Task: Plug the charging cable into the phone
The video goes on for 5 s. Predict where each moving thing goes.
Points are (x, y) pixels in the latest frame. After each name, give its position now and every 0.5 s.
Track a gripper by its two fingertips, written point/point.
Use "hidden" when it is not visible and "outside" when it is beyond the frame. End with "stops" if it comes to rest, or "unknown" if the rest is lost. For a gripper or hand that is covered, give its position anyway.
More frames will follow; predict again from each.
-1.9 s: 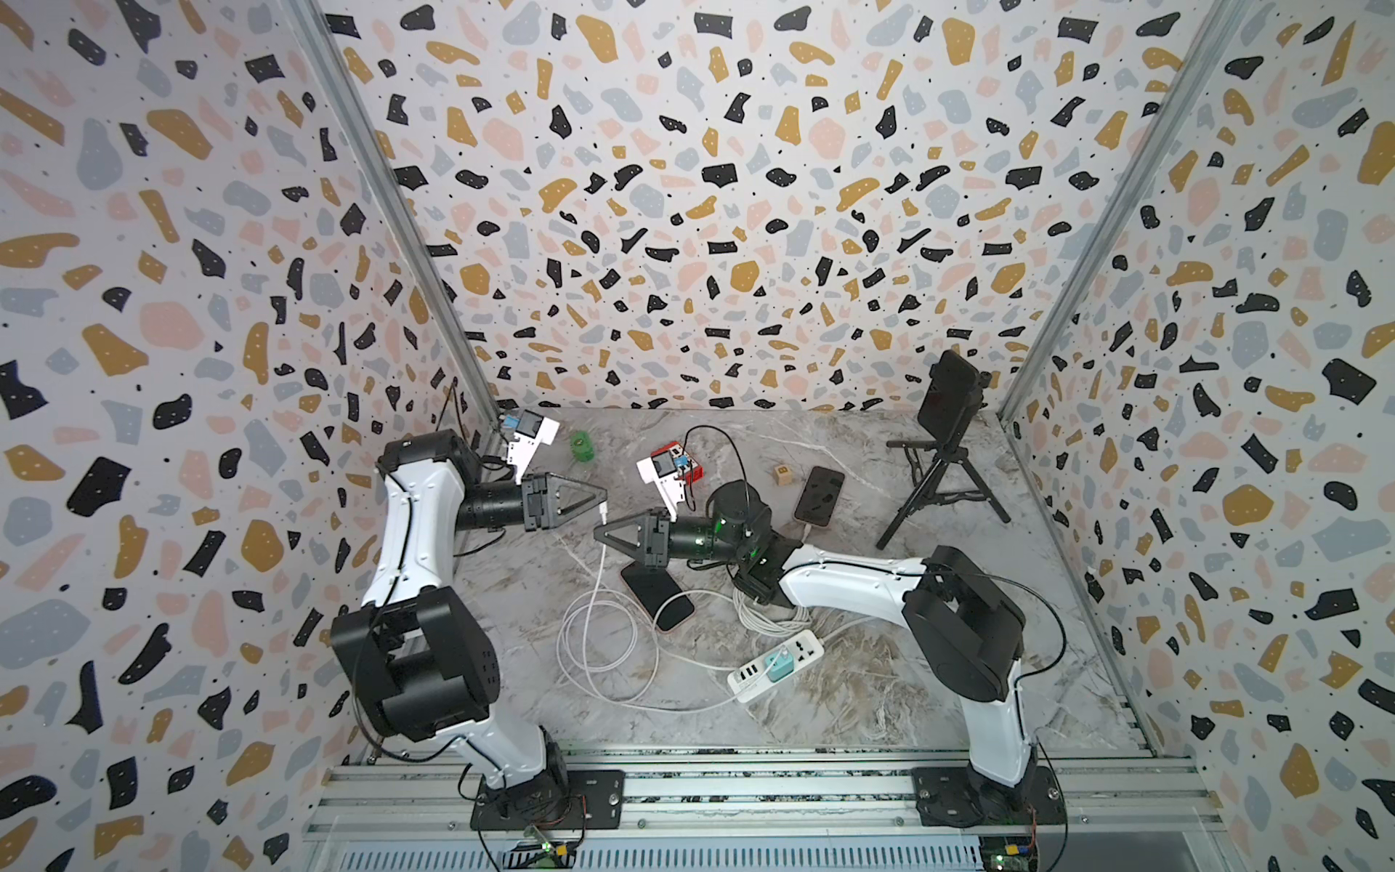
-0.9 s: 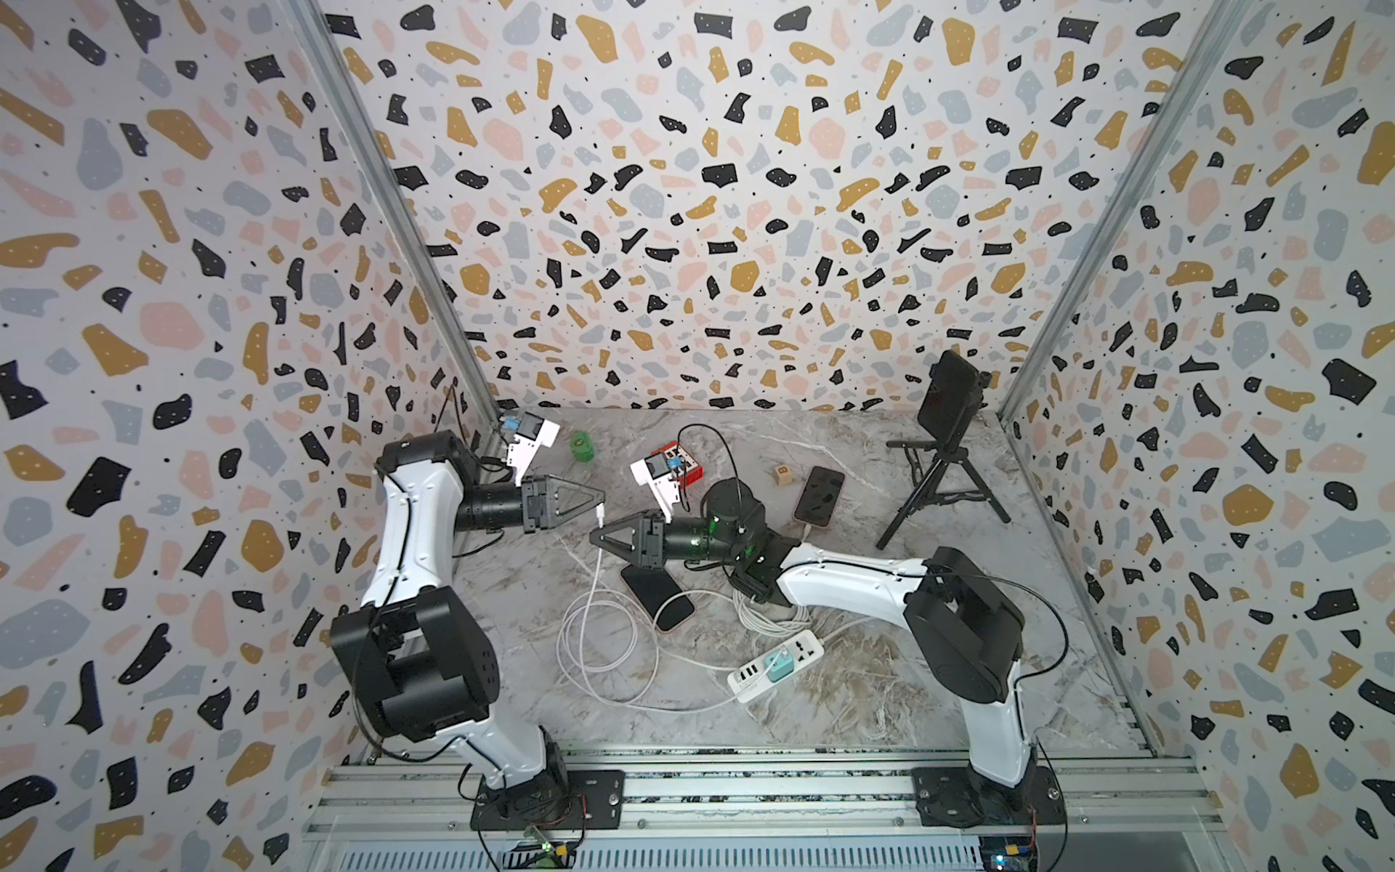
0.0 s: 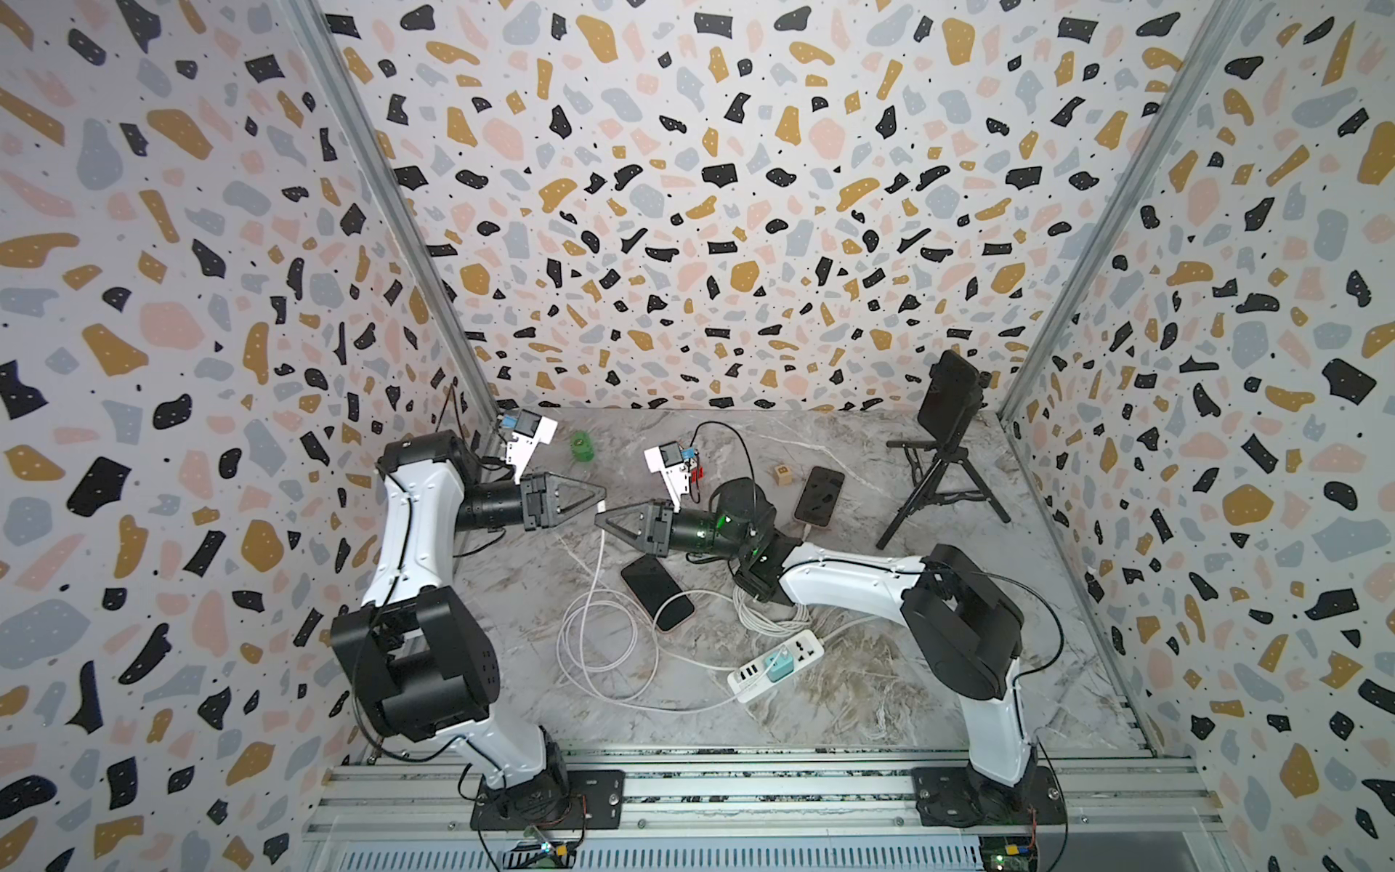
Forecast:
black phone: (656, 591) (656, 591) (656, 591) (656, 591) (658, 593) (662, 593) (666, 590) (659, 575) (647, 562) (645, 557) (647, 551)
white charging cable: (617, 630) (621, 637) (639, 639) (648, 641) stops
left gripper: (604, 488)/(599, 499) (608, 493)/(604, 504) (608, 508)/(606, 521) (647, 544)/(610, 573) (680, 561)/(616, 595) (694, 562)/(624, 595) (695, 559)/(632, 584) (687, 546)/(626, 566) (677, 538)/(613, 562) stops
right gripper: (595, 517)/(597, 525) (626, 534)/(630, 543) (689, 538)/(693, 547) (720, 546)/(724, 555) (726, 547)/(730, 556) (726, 549)/(730, 558) (726, 549)/(730, 558) (726, 549)/(730, 558) (722, 555)/(727, 563) (718, 558)/(722, 566) (712, 560)/(716, 569)

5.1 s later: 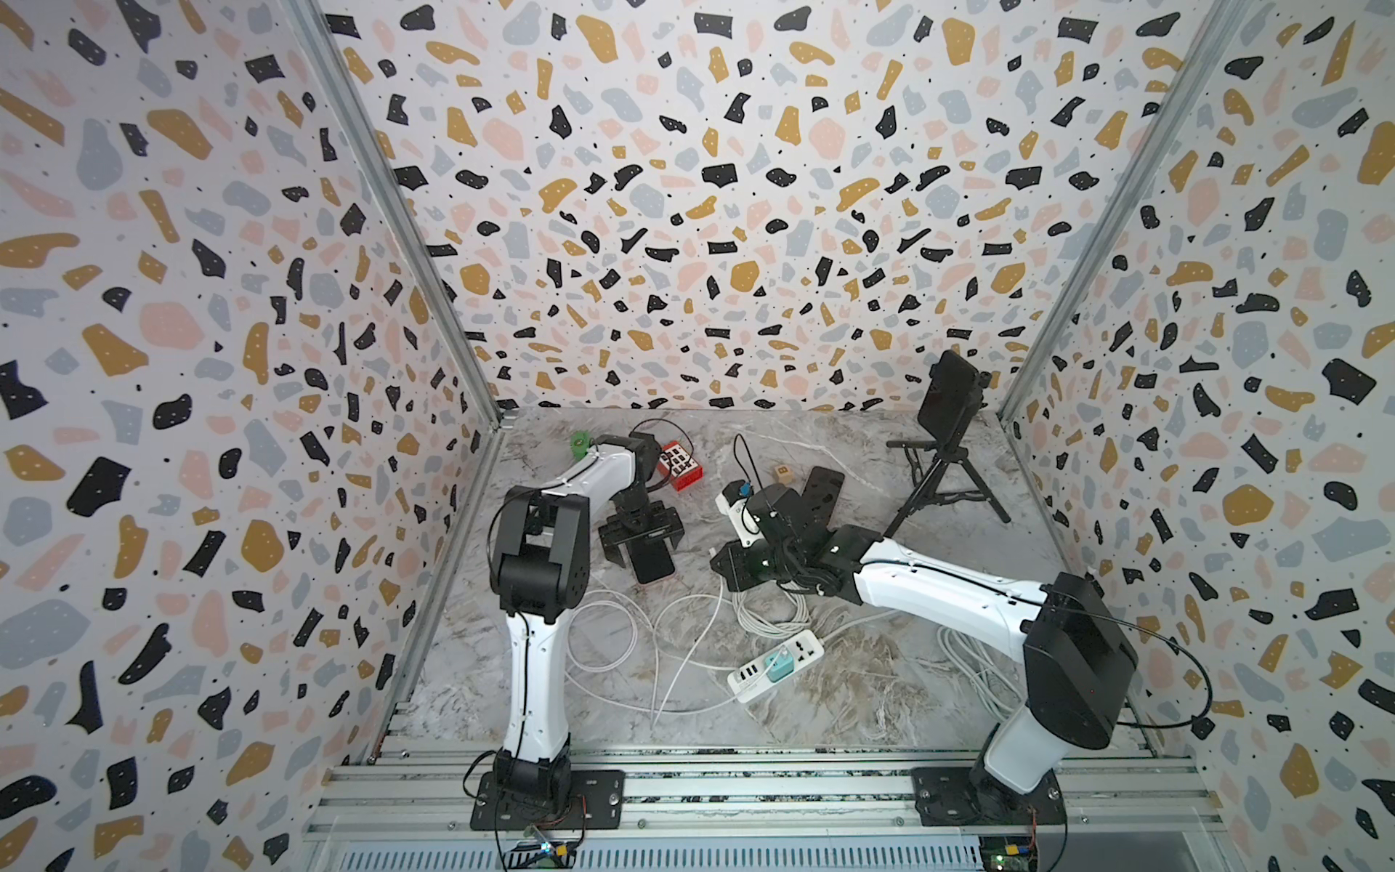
left gripper: (680, 534)/(613, 558) (671, 532)/(615, 549) (669, 523)/(617, 545) (667, 514)/(621, 547) stops
right gripper: (711, 560)/(715, 569) (704, 562)/(708, 571) (691, 571)/(695, 580) (681, 589)/(686, 597) (678, 583)/(682, 592) stops

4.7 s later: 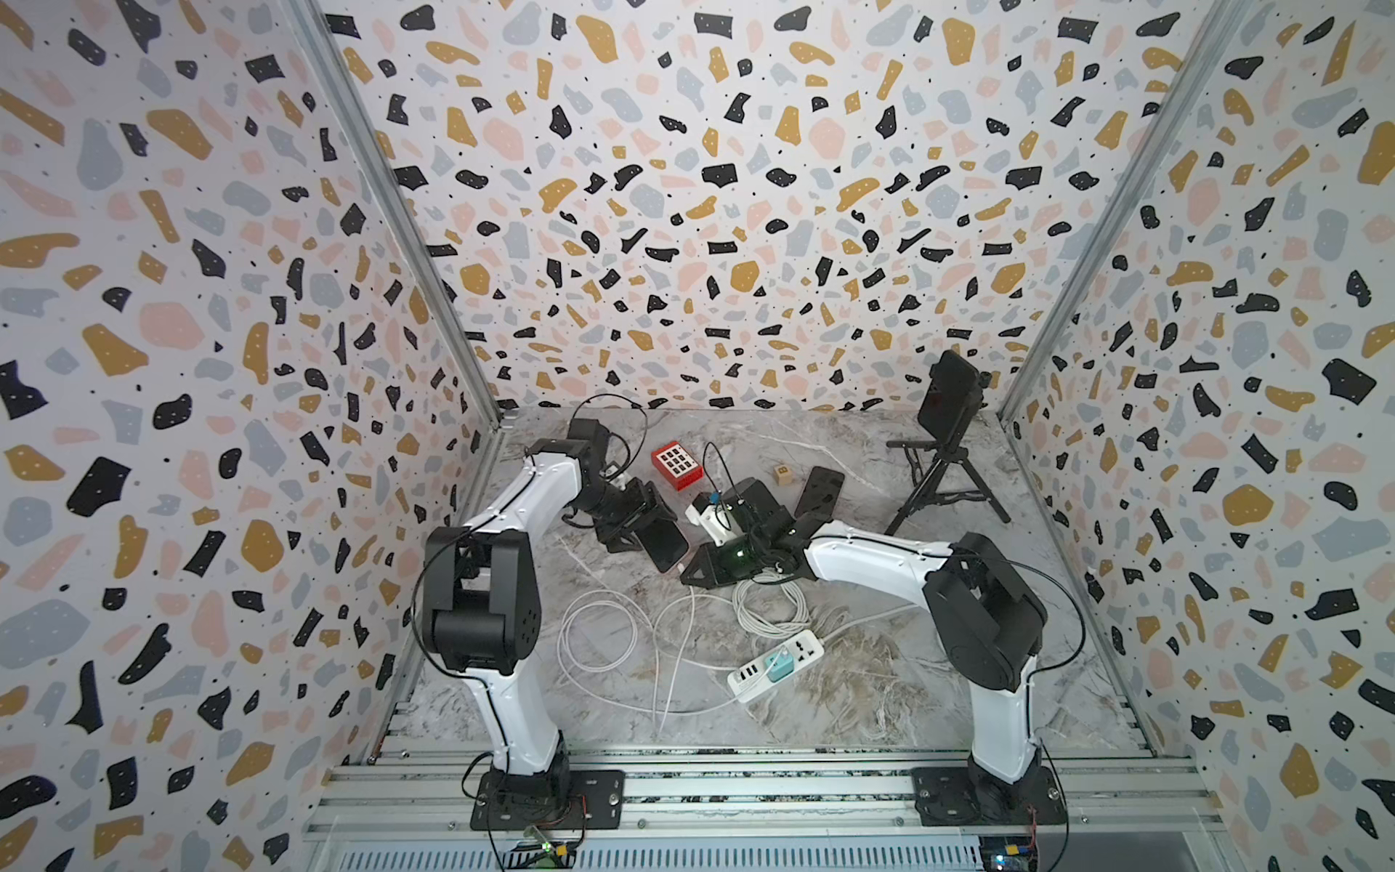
black phone: (656, 534) (654, 534) (652, 534) (652, 542) (652, 548) (653, 549) (673, 536) (708, 515) stops
left gripper: (667, 510)/(626, 547) (665, 510)/(624, 546) (663, 510)/(622, 545) (662, 518)/(622, 554) (660, 523)/(623, 560) (659, 520)/(626, 560) (656, 514)/(627, 558) (650, 522)/(611, 555) (638, 534)/(594, 560) (629, 543)/(593, 564) (617, 547)/(610, 567)
right gripper: (680, 576)/(684, 582) (677, 574)/(681, 581) (674, 572)/(678, 580) (676, 560)/(683, 573) (673, 541)/(684, 562) (670, 538)/(683, 562) (693, 531)/(704, 554) (726, 515)/(734, 537) (732, 511)/(738, 535) (749, 506)/(755, 532) (785, 495)/(791, 521)

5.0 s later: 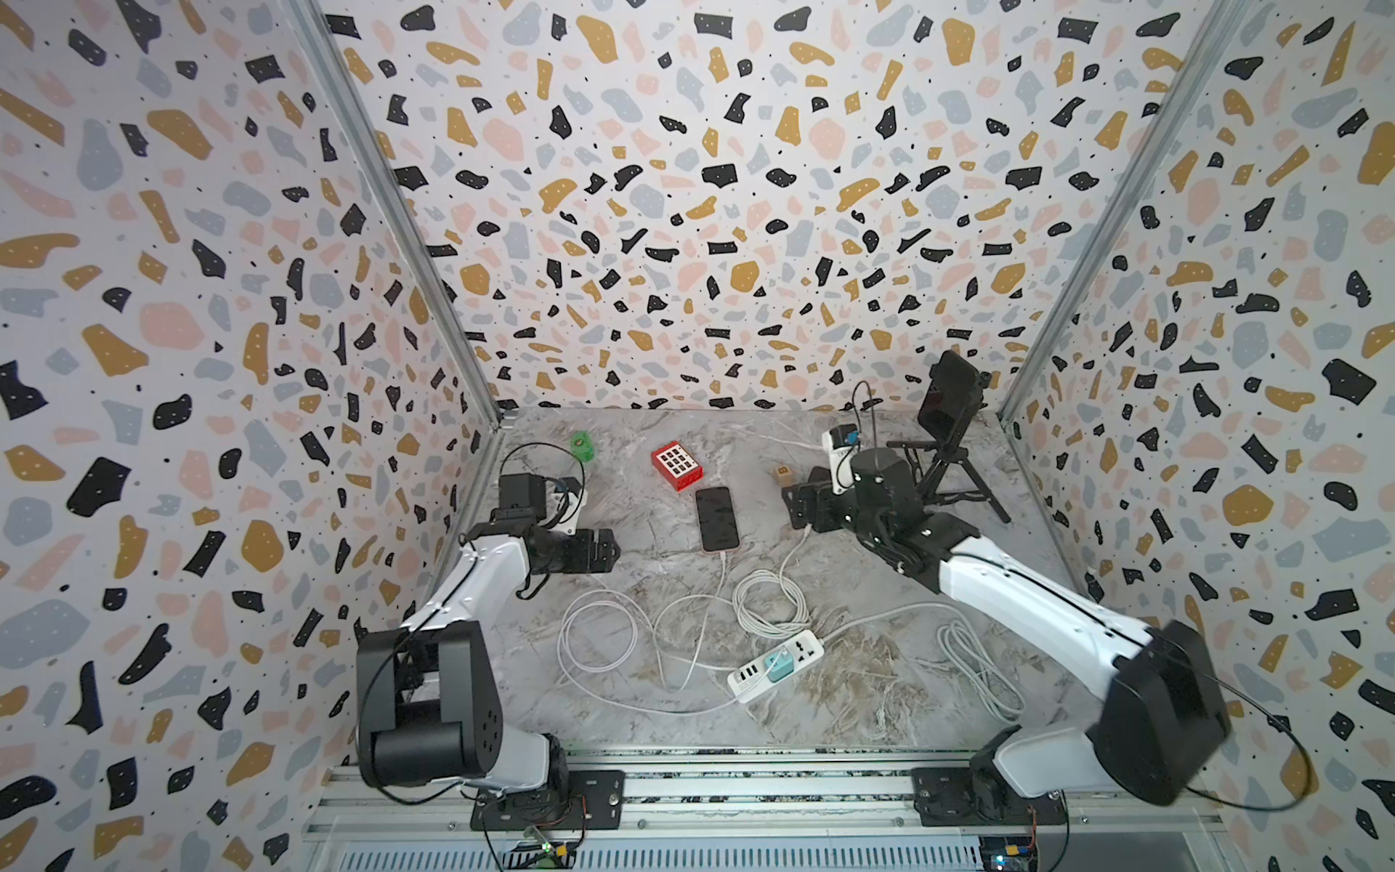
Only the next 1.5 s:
right gripper: (785, 495)/(791, 521) (827, 512)/(832, 538) (869, 530)/(873, 556) (911, 547)/(913, 573)

